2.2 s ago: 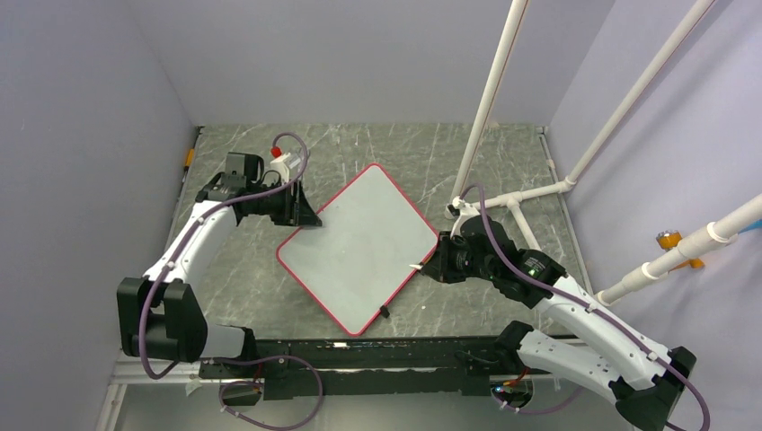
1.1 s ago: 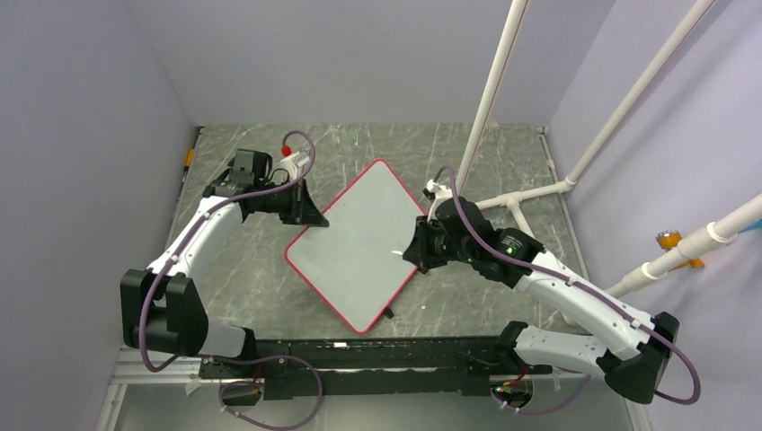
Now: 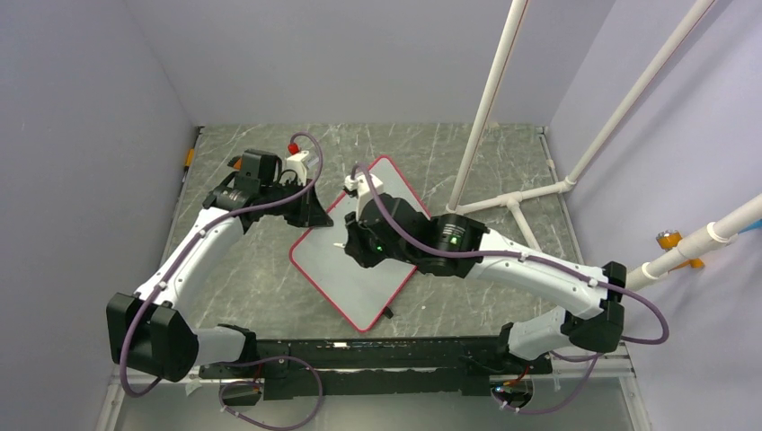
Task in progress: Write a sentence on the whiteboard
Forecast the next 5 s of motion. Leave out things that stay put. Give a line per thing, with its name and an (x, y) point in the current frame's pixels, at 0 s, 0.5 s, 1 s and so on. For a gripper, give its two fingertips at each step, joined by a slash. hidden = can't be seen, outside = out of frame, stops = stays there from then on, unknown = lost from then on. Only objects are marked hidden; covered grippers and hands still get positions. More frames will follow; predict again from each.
white marker: (354, 249) (341, 252) (330, 257) (328, 257) (327, 259) (328, 262) (337, 273) (346, 275) (356, 274) (375, 274) (383, 275)
yellow marker cap: hidden hidden hidden hidden hidden hidden (356, 292) (364, 294) (375, 295) (393, 297) (400, 299)
robot's right gripper: (347, 248)/(351, 246) (331, 249)/(334, 247) (324, 256)/(327, 254) (323, 257)/(326, 255) (321, 257)/(324, 255) (321, 258)/(324, 256) (331, 272)/(334, 269) (337, 274)/(340, 272) (347, 271)/(351, 269) (370, 273)/(373, 271) (379, 274)/(382, 272)

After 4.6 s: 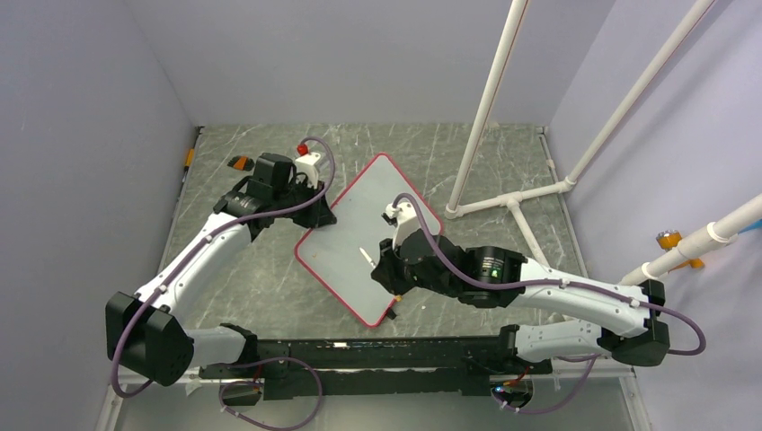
white marker: (380, 274) (383, 275) (383, 275) (383, 264) (383, 254) (378, 252) (374, 248) (386, 223) stops
yellow marker cap: (398, 298) (401, 299) (401, 300) (414, 282) (427, 264) stops
robot's left gripper: (331, 219)/(334, 220) (321, 222)/(327, 224) (315, 220)/(328, 226) (296, 182)/(326, 201) (316, 202)/(331, 245) (353, 216)/(353, 259) (358, 246)/(358, 246) (365, 228)/(365, 228) (371, 219)/(371, 219) stops
robot's right gripper: (374, 273)/(377, 271) (380, 274)/(383, 273) (380, 275)/(383, 273) (391, 263)/(395, 262) (384, 250)/(386, 249) (364, 252)/(366, 250) (366, 251)/(368, 249) (370, 229)/(391, 216) (371, 218)/(381, 212) (368, 217)/(376, 213) (369, 219)/(375, 216)

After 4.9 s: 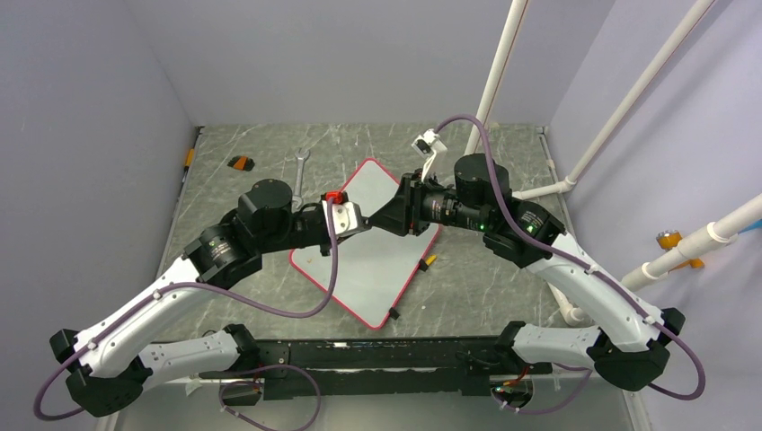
red-framed whiteboard: (366, 244) (366, 244) (366, 244) (366, 244) (366, 244) (366, 244) (366, 244) (366, 244) (365, 239) (362, 232) (362, 229)
white marker: (383, 220) (383, 220) (386, 220) (389, 220) (392, 220) (391, 226) (392, 230) (394, 233) (392, 234) (378, 235) (359, 237)
robot's left gripper: (372, 225)/(372, 225) (371, 228)/(371, 228) (368, 219)/(372, 236) (324, 195)/(347, 233) (296, 203)/(317, 214) (307, 220)/(319, 222) (315, 225)/(321, 225) (322, 226)/(325, 226) (327, 219)/(328, 219) (325, 208)/(325, 208) (324, 210)/(324, 210)
robot's right gripper: (369, 219)/(375, 216) (370, 221)/(373, 219) (369, 223)/(371, 223) (379, 220)/(382, 219) (382, 220)/(384, 219) (380, 225)/(383, 224) (382, 229)/(384, 228) (385, 233)/(387, 232) (384, 234)/(386, 233) (366, 236)/(368, 235) (346, 241)/(348, 239)

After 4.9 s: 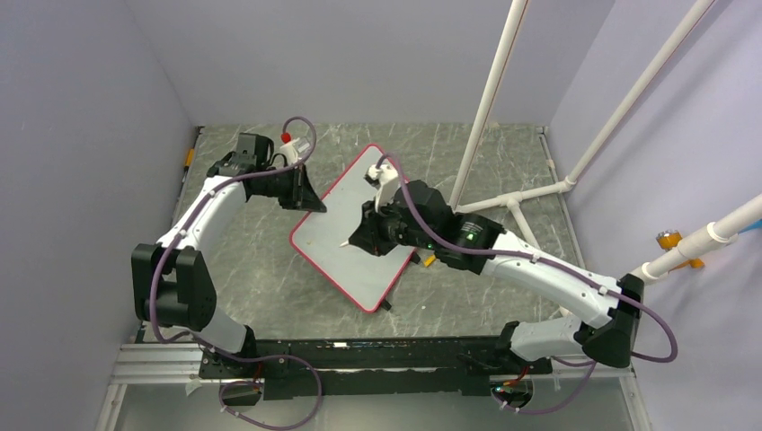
white marker: (362, 237) (337, 239) (328, 237) (326, 238) (328, 242) (330, 239) (329, 232) (334, 237) (343, 245) (337, 251) (326, 239)
robot's right gripper: (351, 238)/(353, 237) (325, 240)/(327, 238) (315, 239)/(317, 237) (312, 237)/(314, 235) (318, 243)/(320, 241) (322, 238)/(325, 236) (317, 228)/(320, 226) (323, 233)/(326, 232) (335, 244)/(338, 243) (330, 253)/(332, 252) (313, 235)/(316, 234)

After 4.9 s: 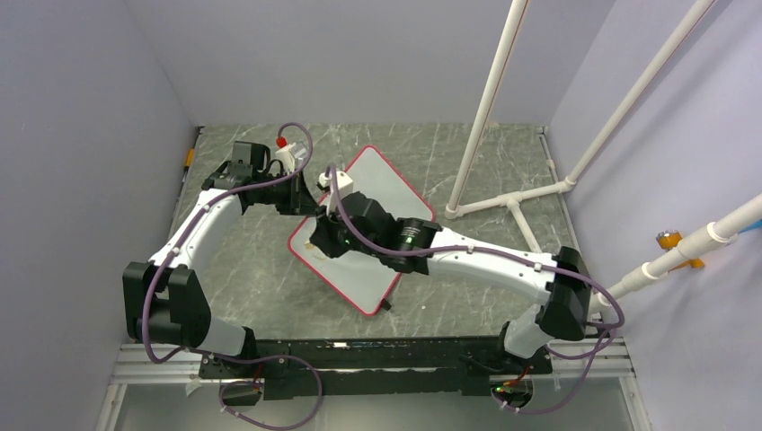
white marker: (325, 239) (331, 234) (338, 230) (339, 231) (342, 235) (342, 231) (340, 226) (335, 229) (333, 231) (340, 229) (345, 220)
robot's right gripper: (313, 238)/(315, 237) (337, 220)/(340, 219) (331, 228)/(334, 227) (327, 228)/(329, 226) (333, 235)/(335, 233) (335, 229)/(337, 228) (330, 223)/(332, 221) (324, 228)/(327, 227) (323, 229)/(325, 228) (332, 228)/(335, 227) (340, 216)/(343, 214)

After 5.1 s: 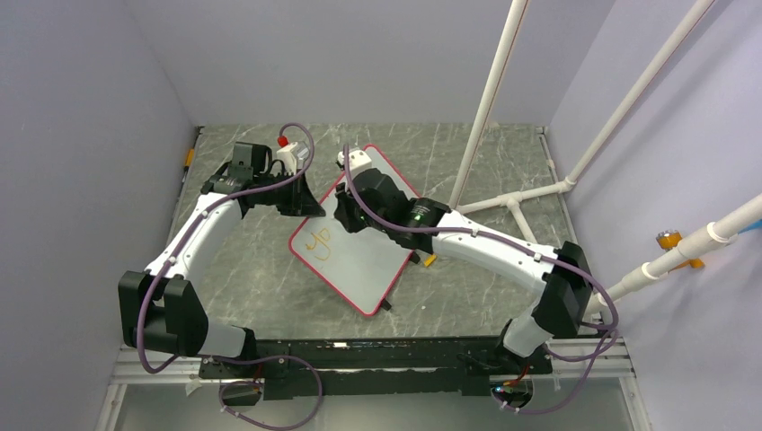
white marker: (345, 217) (341, 216) (343, 219) (348, 223) (352, 224) (350, 214) (346, 209) (351, 215) (364, 210) (379, 201) (378, 192)
robot's right gripper: (337, 214)/(339, 213) (332, 214)/(334, 213) (335, 219)/(337, 217) (342, 225)/(345, 224) (345, 223)/(347, 222) (342, 211)/(344, 209) (338, 206)/(340, 205) (342, 213)/(345, 212) (348, 218)/(350, 217) (367, 209)/(370, 208) (370, 189)/(372, 188)

